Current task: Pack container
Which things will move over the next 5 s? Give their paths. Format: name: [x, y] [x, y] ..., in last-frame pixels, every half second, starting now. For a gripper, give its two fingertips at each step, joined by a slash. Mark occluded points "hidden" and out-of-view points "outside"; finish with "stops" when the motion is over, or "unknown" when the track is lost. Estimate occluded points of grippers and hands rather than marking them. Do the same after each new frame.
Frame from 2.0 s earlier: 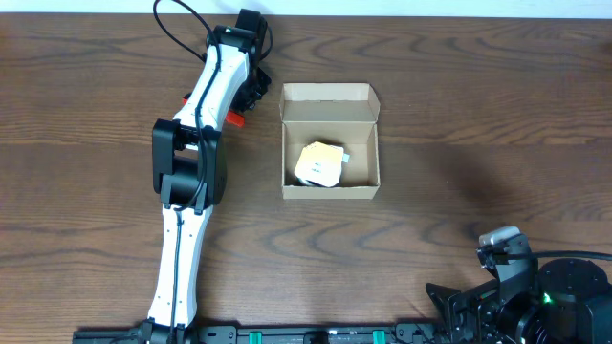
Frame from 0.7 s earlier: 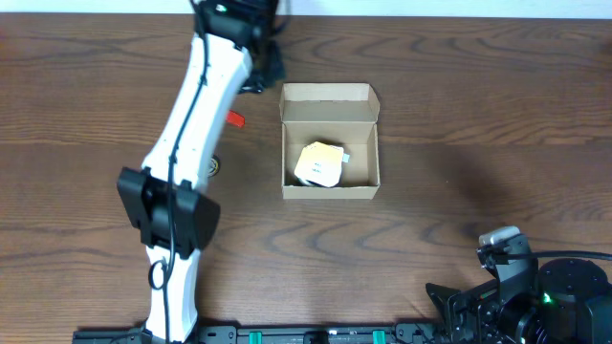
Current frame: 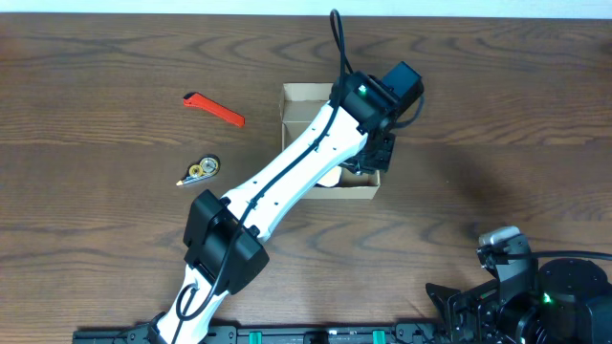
left gripper: [355, 167]/[374, 167] [353, 170]/[372, 169] [349, 168]/[369, 166] [335, 146]/[361, 146] [320, 124]/[352, 126] [219, 100]/[253, 71] [194, 114]/[223, 77] [196, 119]/[221, 85] [199, 118]/[224, 84] [201, 126]/[225, 92] [202, 120]/[217, 102]

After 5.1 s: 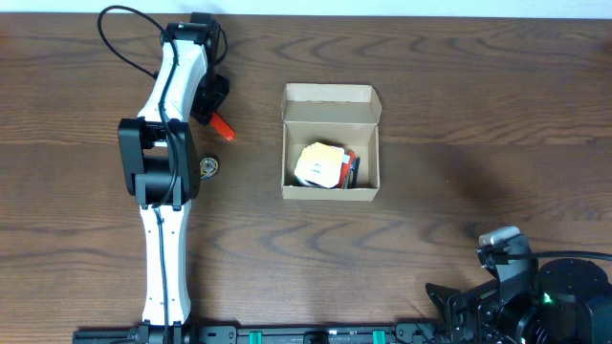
red utility knife: [211, 117] [211, 115] [219, 107] [228, 100] [314, 112] [334, 130] [331, 134] [331, 139] [332, 145] stops
left gripper: [202, 118]/[215, 104] [202, 114]/[215, 101] [207, 105]/[219, 93] [212, 97]/[224, 84] [299, 112]/[312, 98] [318, 133]/[326, 118] [318, 137]/[325, 118] [297, 129]/[312, 115] [272, 119]/[295, 110] [236, 122]/[267, 117] [201, 148]/[231, 156]

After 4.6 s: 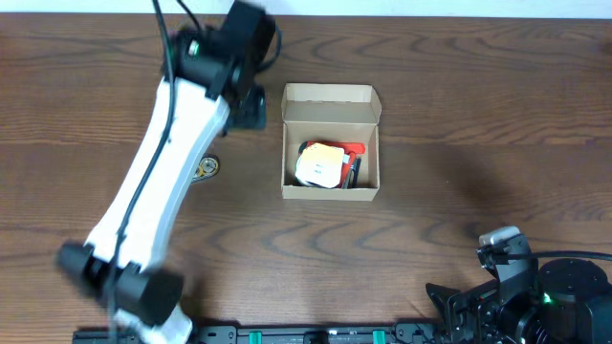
correction tape dispenser: [200, 170] [200, 170] [200, 170] [200, 170] [199, 172] [197, 178] [228, 161] [281, 130] [320, 137] hidden [358, 147]
left gripper: [226, 126]/[258, 122] [194, 153]/[224, 165] [186, 161]/[213, 180] [194, 155]/[217, 179] [196, 156]/[217, 178] [194, 163]/[212, 177] [225, 147]/[241, 159] [278, 118]/[294, 129] [326, 128]/[338, 141] [335, 130]/[349, 139] [344, 135]/[361, 137]

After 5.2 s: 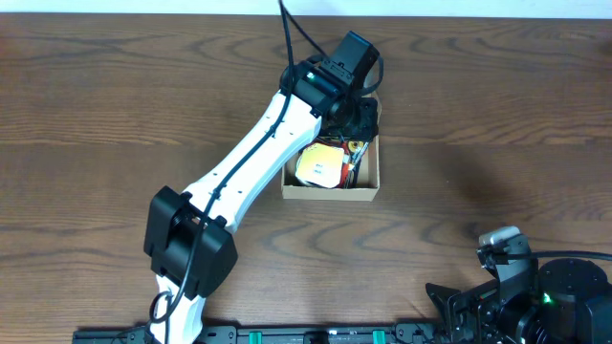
correction tape dispenser: [358, 147] [361, 161] [358, 166] stops
left gripper: [348, 137]/[366, 137] [348, 148]/[371, 146] [320, 144]/[360, 139] [261, 145]/[299, 143] [229, 127]/[265, 125] [218, 112]/[249, 110] [223, 98]/[241, 96] [239, 96]/[248, 93] [257, 101]/[263, 98] [273, 106]/[276, 102] [276, 102]/[279, 98]
right gripper: [427, 285]/[442, 323] [427, 285]/[442, 323] [427, 285]/[442, 323] [428, 284]/[443, 323] [436, 279]/[452, 323] [422, 263]/[445, 313] [395, 196]/[408, 238] [395, 142]/[395, 165] [394, 127]/[393, 139] [381, 120]/[380, 128] [377, 115]/[376, 122]

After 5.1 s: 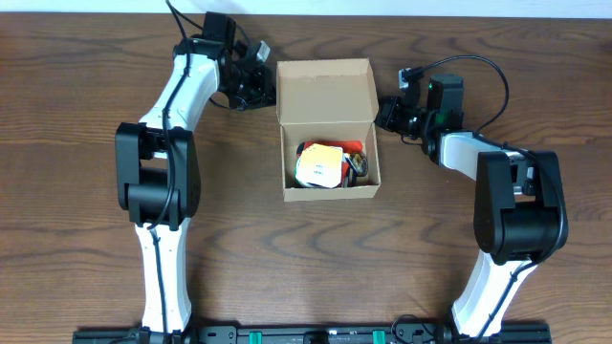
cardboard box with hinged lid: [328, 130] [322, 128] [323, 133] [326, 151] [327, 161] [327, 161] [327, 161] [330, 168] stops
left gripper: [276, 101]/[279, 97] [270, 72]/[272, 68] [274, 70]/[276, 66] [272, 85]/[275, 82] [279, 104]/[283, 101] [280, 142]/[284, 140] [281, 178]/[286, 175] [285, 186]/[290, 183] stops
right gripper: [377, 115]/[376, 121] [372, 92]/[372, 100] [373, 86]/[373, 94] [373, 93]/[373, 99] [369, 125]/[371, 130] [366, 152]/[368, 156] [364, 157]/[366, 162] [366, 170]/[368, 175] [370, 180]/[372, 185] [373, 188]/[375, 193] [377, 196]/[379, 201]

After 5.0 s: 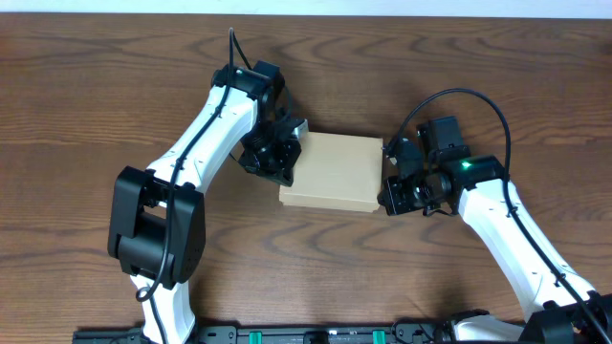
cardboard box with hinged lid: [332, 172] [329, 166] [326, 161] stops
left gripper: [287, 185]/[292, 183] [278, 173]/[283, 169] [269, 160]/[274, 156] [239, 160]/[247, 152] [218, 237]/[232, 207] [218, 265]/[236, 225] [222, 275]/[244, 231] [227, 286]/[252, 239] [236, 299]/[260, 252] stops
right gripper: [377, 196]/[379, 201] [378, 172]/[380, 177] [379, 147]/[380, 154] [381, 156]/[382, 164] [409, 203]/[418, 245] [409, 228]/[423, 278] [399, 246]/[417, 294] [392, 261]/[412, 307] stops

